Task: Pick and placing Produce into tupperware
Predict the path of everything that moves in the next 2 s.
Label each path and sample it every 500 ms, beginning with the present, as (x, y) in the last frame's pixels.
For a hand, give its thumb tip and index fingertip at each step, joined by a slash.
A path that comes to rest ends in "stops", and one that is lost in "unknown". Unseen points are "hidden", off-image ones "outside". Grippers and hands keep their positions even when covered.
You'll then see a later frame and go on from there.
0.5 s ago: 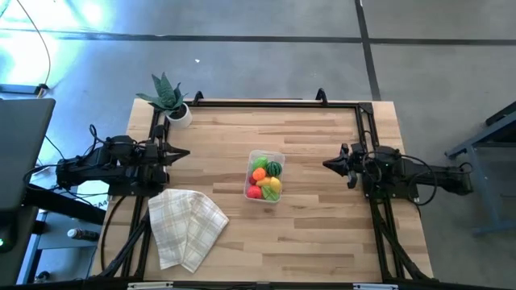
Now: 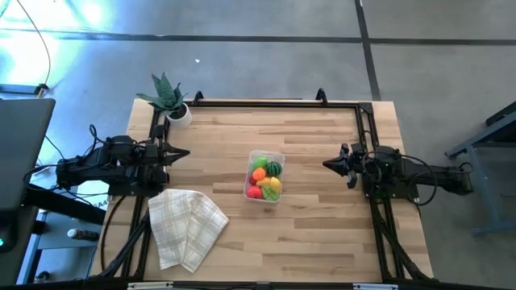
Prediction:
human hand: outside outside (2, 272)/(14, 259) (2, 261)/(15, 246) (2, 251)/(15, 235)

